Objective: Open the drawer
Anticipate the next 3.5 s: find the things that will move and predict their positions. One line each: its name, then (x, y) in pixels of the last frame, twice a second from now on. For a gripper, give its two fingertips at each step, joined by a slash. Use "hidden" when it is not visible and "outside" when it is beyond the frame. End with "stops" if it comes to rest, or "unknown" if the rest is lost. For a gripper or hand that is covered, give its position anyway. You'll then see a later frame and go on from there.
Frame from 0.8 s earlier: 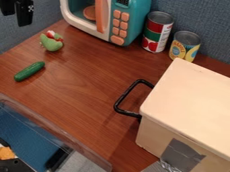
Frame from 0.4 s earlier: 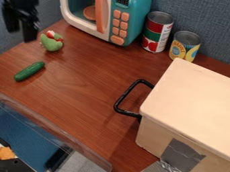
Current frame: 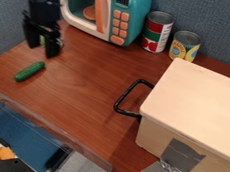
wooden drawer with red front: (157, 102) (157, 102) (157, 102) (157, 102) (157, 102) (156, 101) (139, 96) (127, 91)
black robot gripper: (34, 47)/(52, 57) (69, 61)/(91, 71) (92, 77)/(114, 86) (108, 90)/(132, 100) (114, 99)/(129, 106) (114, 104)/(121, 107) (92, 90)/(98, 93) (77, 82)/(83, 85)

